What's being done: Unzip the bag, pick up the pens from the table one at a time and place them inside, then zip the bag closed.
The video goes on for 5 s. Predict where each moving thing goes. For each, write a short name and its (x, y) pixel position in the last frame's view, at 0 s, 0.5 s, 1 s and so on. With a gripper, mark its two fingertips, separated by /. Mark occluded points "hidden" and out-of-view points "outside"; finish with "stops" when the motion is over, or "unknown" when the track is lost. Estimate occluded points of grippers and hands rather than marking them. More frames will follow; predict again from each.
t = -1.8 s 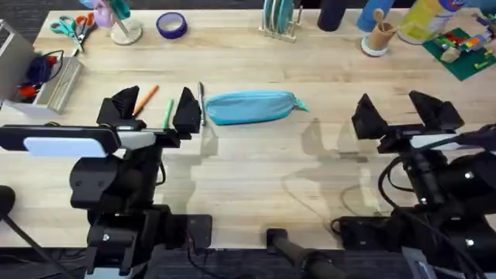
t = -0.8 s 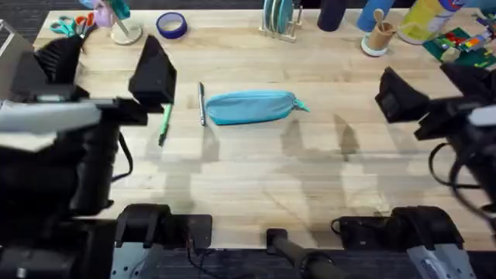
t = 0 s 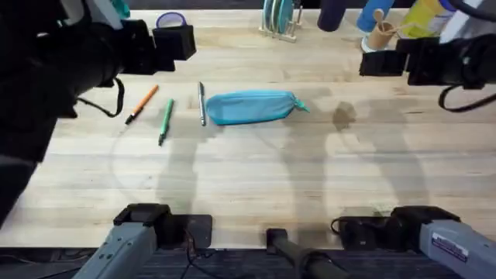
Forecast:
robot's left gripper: (131, 34)/(180, 35) (152, 62)/(194, 62) (162, 60)/(203, 66) (177, 56)/(209, 76) (194, 53)/(214, 81) (207, 68)/(219, 94) (208, 78)/(218, 101) (210, 83)/(218, 105) (214, 93)/(214, 93) stops
robot's right gripper: (366, 66)/(408, 66) (360, 73)/(400, 74) (360, 73)/(400, 74) (360, 73)/(400, 74) (360, 73)/(400, 74) (360, 73)/(400, 74) (360, 73)/(400, 74) (360, 73)/(400, 74) (360, 73)/(400, 74) (360, 73)/(400, 74) (358, 74)/(398, 63)

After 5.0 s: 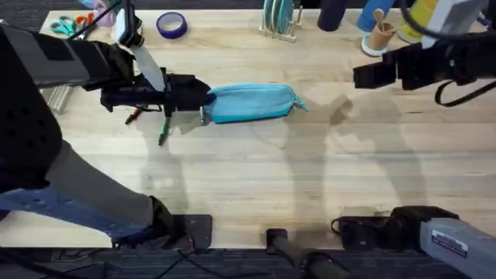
robot's right gripper: (358, 74)/(398, 63) (337, 77)/(365, 53) (323, 82)/(344, 60) (319, 83)/(338, 63) (316, 90)/(332, 69) (313, 98)/(326, 78) (309, 100)/(320, 81) (302, 104)/(311, 84) (297, 107)/(306, 89) (295, 108)/(303, 90) (292, 111)/(298, 93)

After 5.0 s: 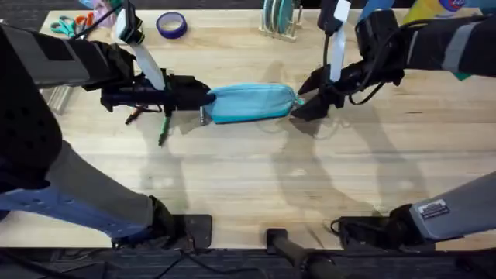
robot's right gripper: (292, 111)/(298, 93) (293, 108)/(298, 95) (295, 101)/(295, 101) (295, 95)/(295, 95) (300, 80)/(300, 80) (292, 80)/(292, 80) (268, 82)/(268, 82) (257, 86)/(257, 86) (262, 95)/(276, 73) (294, 86)/(315, 58) (323, 75)/(348, 53)

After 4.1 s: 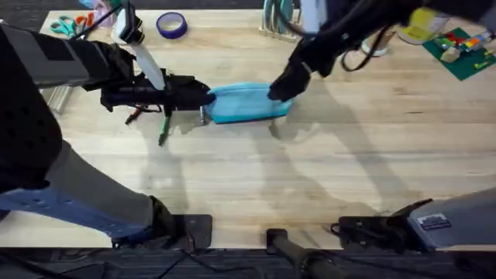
robot's right gripper: (269, 93)/(285, 69) (299, 85)/(321, 58) (326, 80)/(351, 60) (340, 92)/(358, 74) (336, 84)/(346, 67) (329, 78)/(335, 55) (320, 86)/(323, 66) (304, 93)/(305, 71) (298, 97)/(298, 75) (294, 97)/(294, 77) (294, 93)/(294, 85)

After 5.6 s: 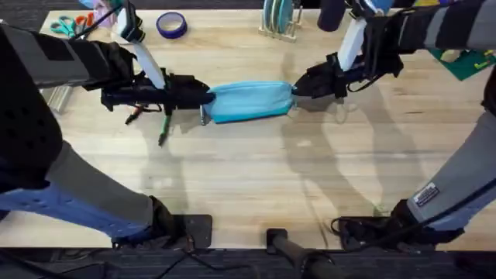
robot's right gripper: (294, 89)/(294, 89) (295, 89)/(295, 88) (296, 82)/(296, 82) (297, 80)/(297, 80) (290, 80)/(290, 80) (279, 79)/(279, 79) (277, 72)/(277, 72) (269, 74)/(269, 74) (245, 77)/(245, 77) (231, 83)/(231, 83) (215, 83)/(215, 83)

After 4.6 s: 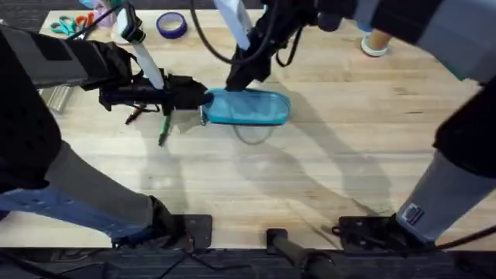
robot's left gripper: (212, 94)/(212, 94) (212, 94)/(212, 94) (212, 94)/(212, 94) (212, 94)/(212, 94) (212, 94)/(212, 94) (212, 94)/(212, 94) (204, 86)/(215, 106) (202, 91)/(213, 107) (182, 74)/(199, 98) (159, 57)/(191, 89) (158, 72)/(195, 107)
robot's right gripper: (226, 86)/(226, 86) (214, 82)/(214, 82) (205, 88)/(205, 88) (205, 88)/(205, 88) (209, 97)/(213, 81) (221, 90)/(230, 58) (239, 41)/outside (248, 17)/outside (264, 25)/outside (298, 56)/(298, 56) (299, 75)/(299, 75)

